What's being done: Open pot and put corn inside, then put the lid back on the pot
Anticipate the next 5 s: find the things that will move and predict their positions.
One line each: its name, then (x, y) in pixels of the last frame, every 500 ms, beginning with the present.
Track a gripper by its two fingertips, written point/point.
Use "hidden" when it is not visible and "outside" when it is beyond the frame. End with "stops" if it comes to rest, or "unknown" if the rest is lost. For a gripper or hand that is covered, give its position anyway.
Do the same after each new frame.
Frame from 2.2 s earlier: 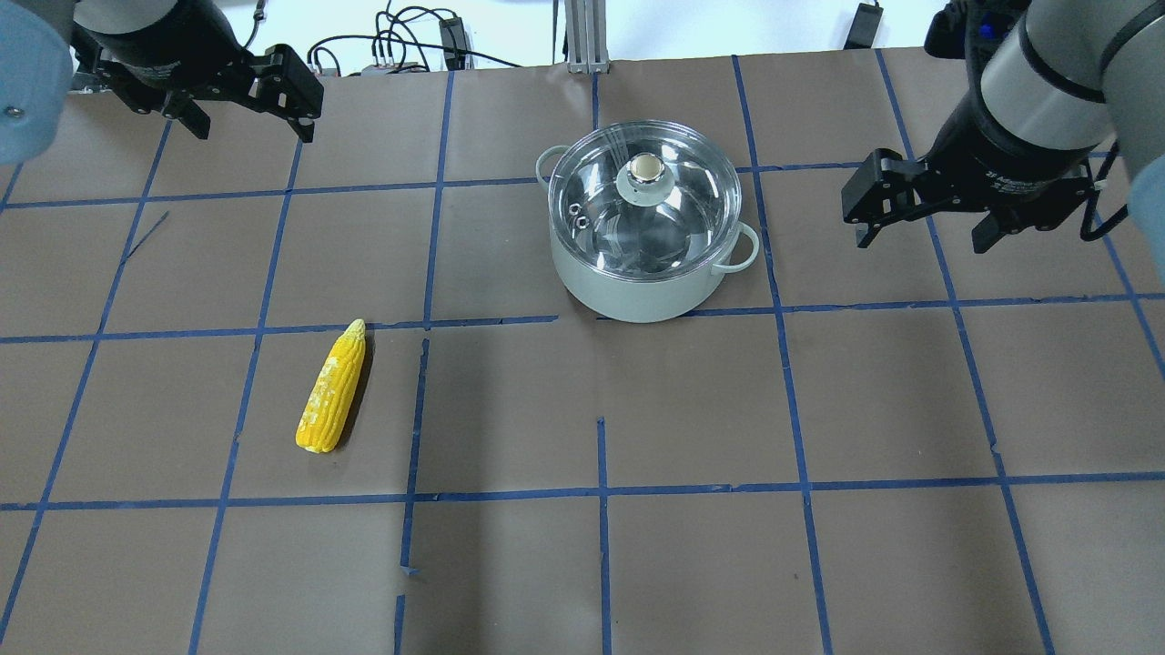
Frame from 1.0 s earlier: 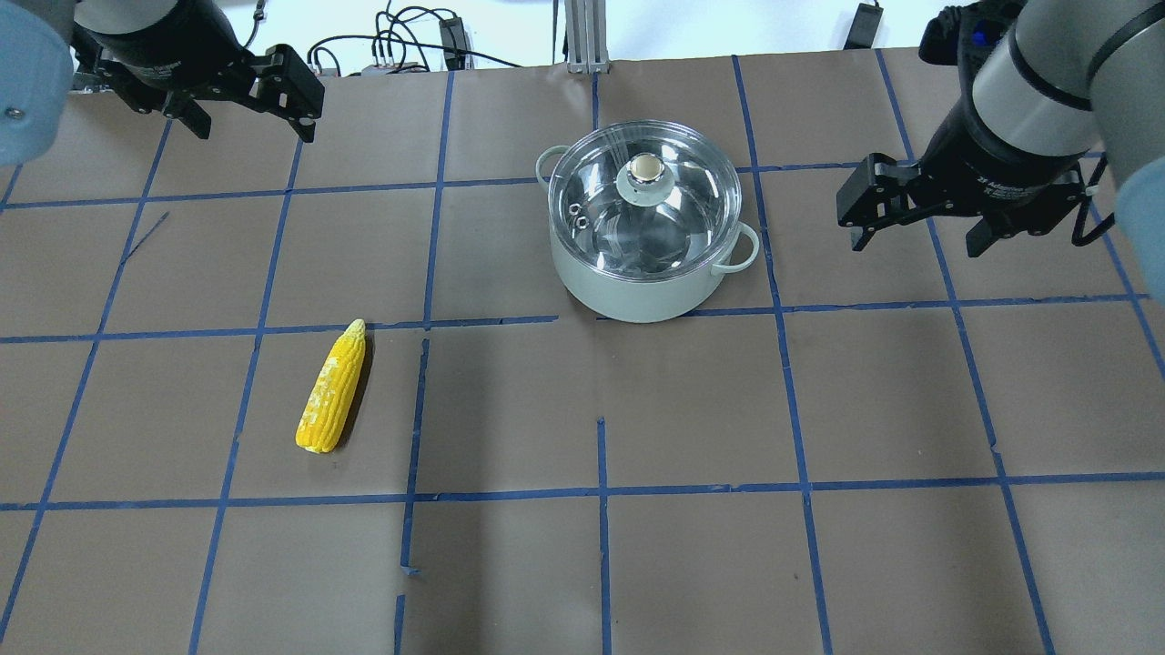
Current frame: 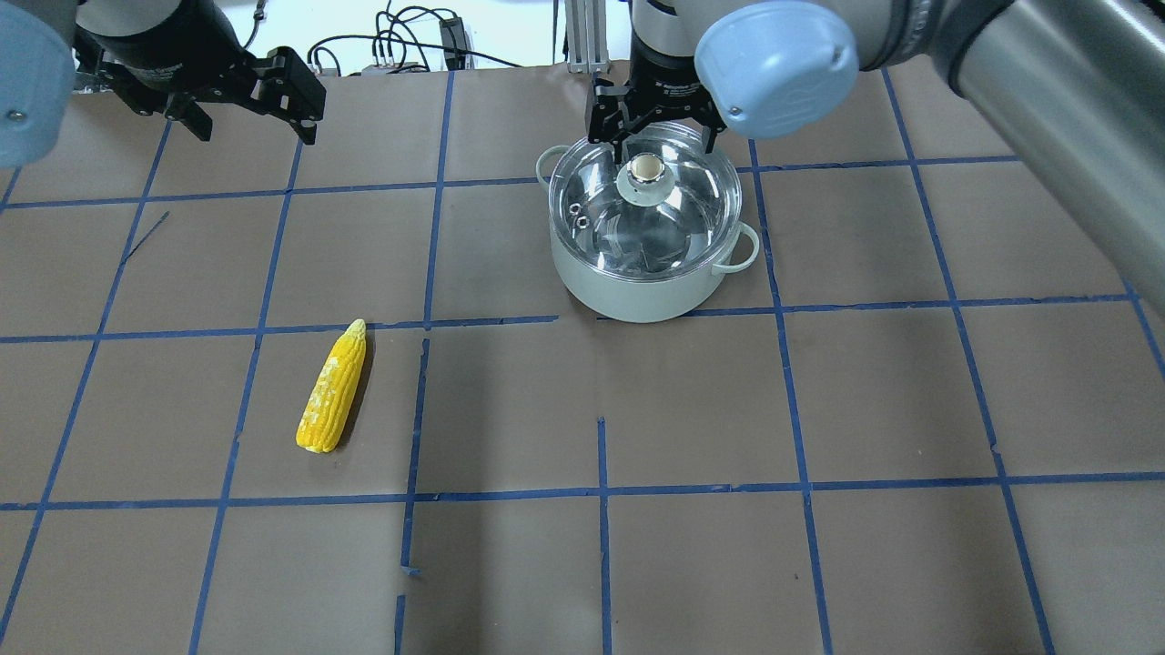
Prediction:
glass pot lid: (644, 198) (644, 198) (644, 198) (644, 198) (644, 198) (644, 198) (652, 192) (667, 180) (757, 151) (847, 176) (900, 212)
robot's left gripper: (212, 132)/(308, 136) (212, 132)/(308, 135) (211, 132)/(307, 135) (211, 132)/(307, 136) (210, 132)/(307, 136) (209, 133)/(306, 136) (210, 132)/(306, 135) (211, 132)/(307, 136) (211, 135)/(307, 138) (222, 157)/(315, 161) (212, 174)/(301, 180)
robot's right gripper: (620, 158)/(702, 149) (618, 158)/(693, 150) (626, 165)/(698, 158) (622, 171)/(692, 165) (619, 176)/(687, 170) (623, 181)/(681, 175) (632, 180)/(670, 176) (647, 160)/(688, 157) (729, 123)/(777, 120) (869, 140)/(922, 139) (888, 189)/(941, 189)

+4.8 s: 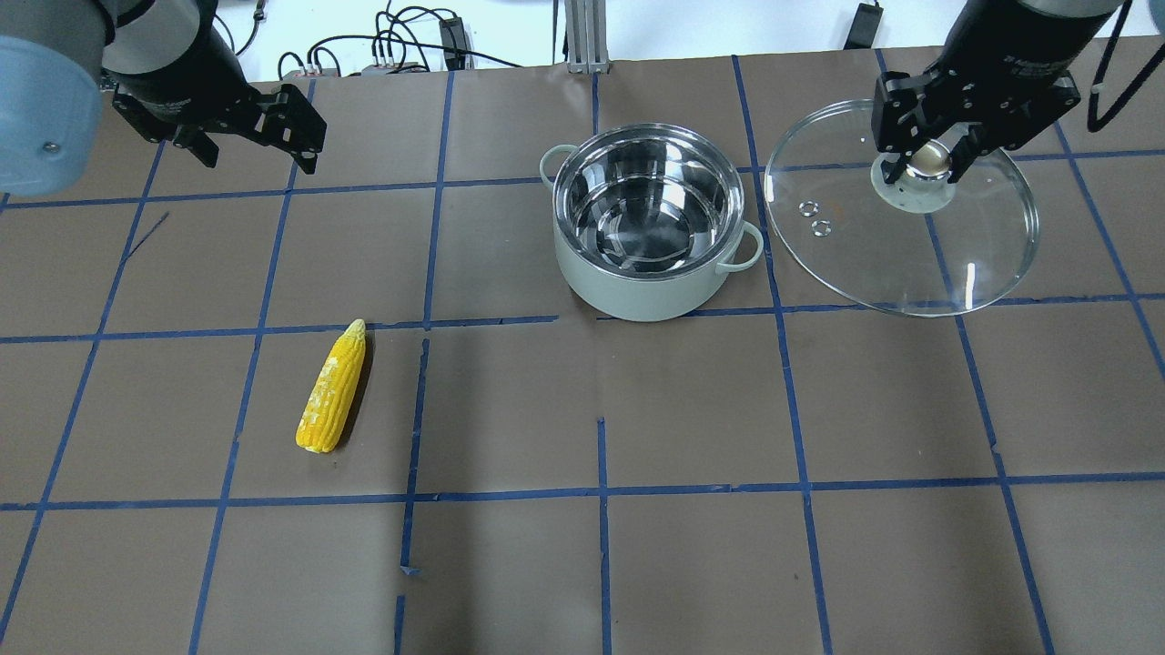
yellow corn cob: (331, 388) (331, 388) (331, 388) (331, 388) (331, 388) (330, 389) (326, 392) (316, 392) (314, 387) (304, 368) (295, 352)
robot's left gripper: (219, 160)/(309, 166) (224, 203)/(307, 209) (271, 274)/(345, 279) (300, 334)/(368, 340) (314, 355)/(379, 363) (300, 361)/(363, 370) (291, 367)/(353, 375) (298, 371)/(353, 376) (311, 368)/(338, 370) (306, 345)/(325, 346) (297, 330)/(316, 332)

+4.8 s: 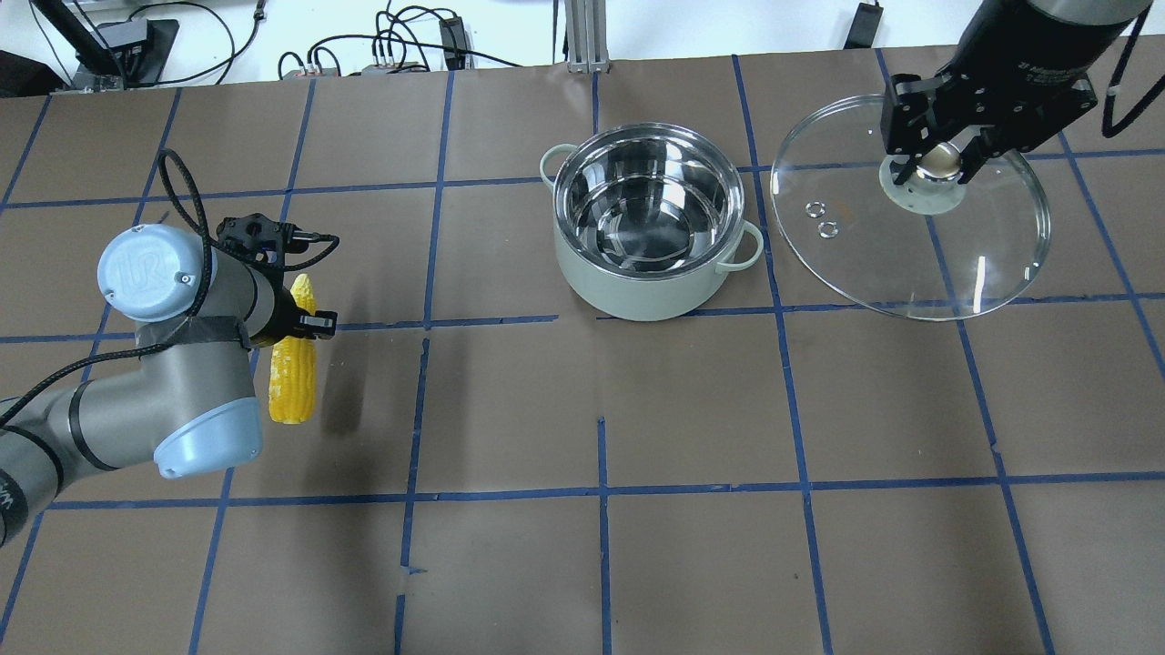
glass pot lid: (910, 207) (918, 207) (923, 207) (925, 207) (937, 207) (952, 207) (1000, 208) (1018, 210) stops
yellow corn cob: (293, 351) (298, 354) (297, 341) (297, 277) (371, 223) (448, 171) (535, 173) (596, 167) (639, 171) (641, 203) (641, 224)
robot's left gripper: (296, 328)/(315, 330) (301, 332)/(320, 334) (298, 319)/(317, 321) (301, 257)/(320, 259) (350, 189)/(370, 190) (439, 149)/(459, 150) (525, 150)/(544, 151) (590, 144)/(610, 146) (617, 134)/(654, 138) (602, 131)/(673, 141) (531, 99)/(602, 105)
robot's right gripper: (896, 179)/(952, 179) (904, 179)/(960, 178) (908, 179)/(963, 178) (909, 179)/(965, 178) (913, 180)/(969, 179) (933, 180)/(990, 177) (985, 180)/(1044, 179) (1004, 184)/(1065, 182) stops

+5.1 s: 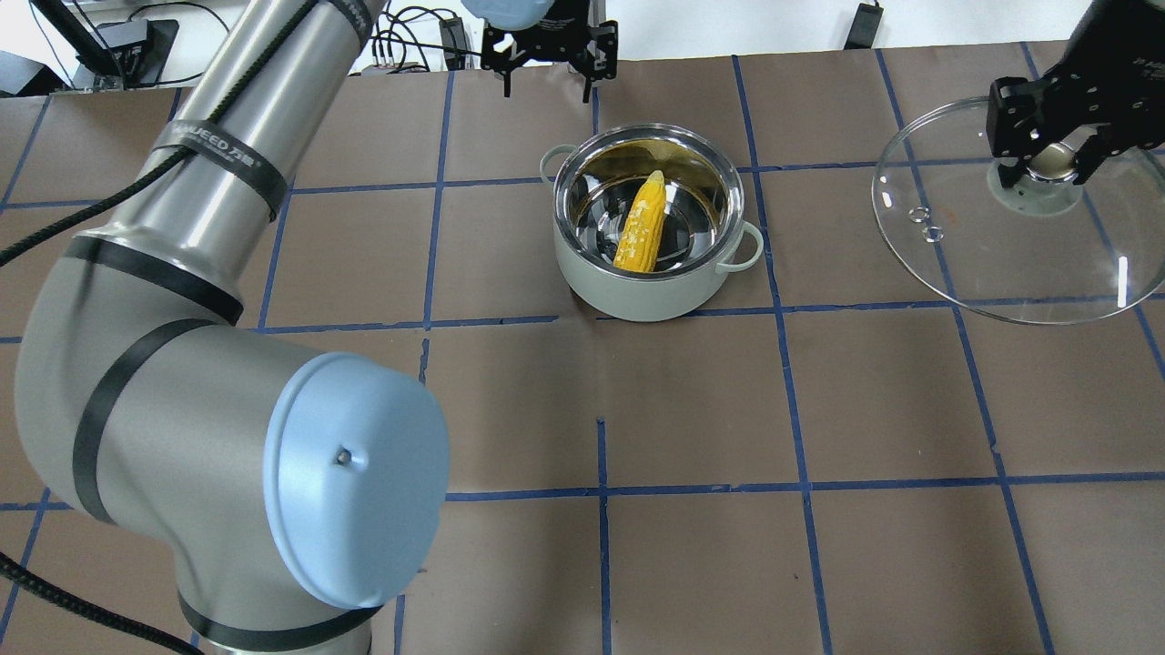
glass pot lid: (1025, 209) (955, 218) (790, 223) (714, 219) (648, 214) (650, 211) (650, 208) (650, 205) (648, 196) stops
robot's left gripper: (508, 90)/(579, 95) (392, 57)/(466, 61) (273, 70)/(348, 75) (213, 118)/(293, 122) (215, 141)/(298, 143) (228, 172)/(316, 175) (208, 166)/(304, 168) (204, 159)/(303, 159) (188, 188)/(292, 188) (185, 230)/(289, 230) (215, 225)/(315, 218)
robot's right gripper: (1006, 181)/(1067, 179) (941, 187)/(999, 187) (767, 197)/(818, 195) (648, 196)/(691, 191) (629, 192)/(670, 187) (632, 189)/(672, 184) (633, 190)/(671, 184) (632, 190)/(670, 185) (631, 179)/(669, 173) stops

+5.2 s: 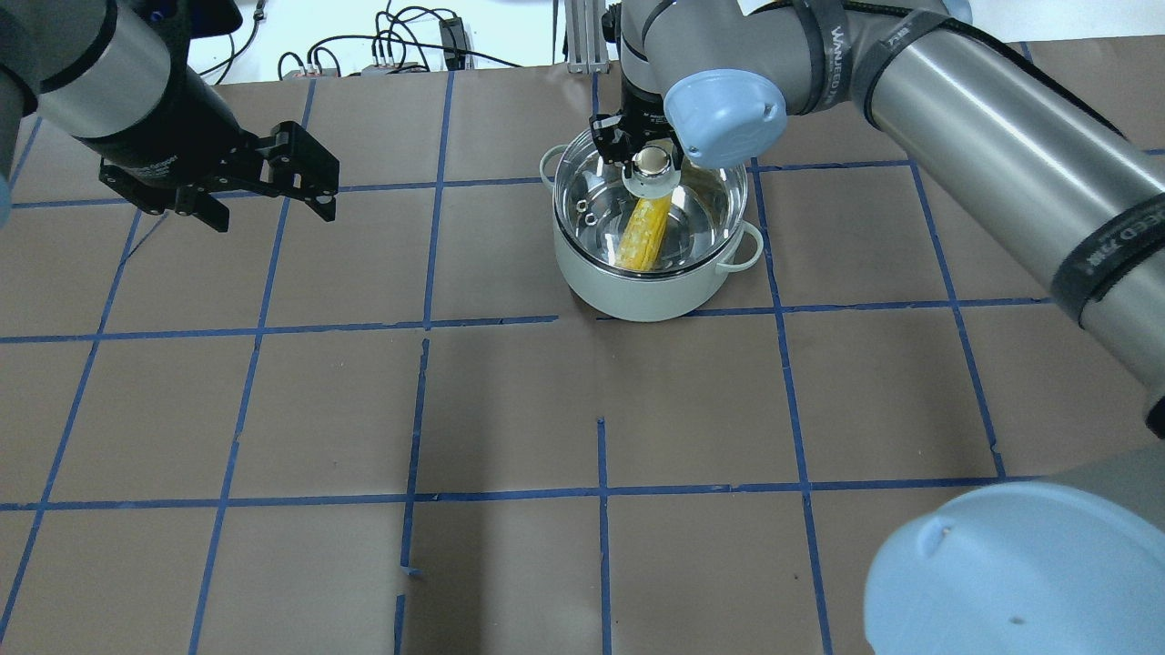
robot's left gripper: (231, 223)/(328, 213) (228, 223)/(326, 214) (206, 227)/(307, 223) (208, 230)/(309, 226) (211, 232)/(311, 228) (212, 231)/(311, 227) (214, 209)/(313, 208) (215, 207)/(313, 206) (214, 208)/(313, 206) (216, 216)/(314, 214) (217, 221)/(315, 220)
robot's right gripper: (630, 173)/(674, 166) (631, 175)/(672, 169) (633, 179)/(671, 174) (635, 179)/(673, 174) (632, 170)/(676, 164) (634, 174)/(672, 169) (631, 176)/(669, 172) (626, 172)/(676, 166) (639, 144)/(693, 138) (703, 99)/(785, 91) (781, 135)/(882, 128)

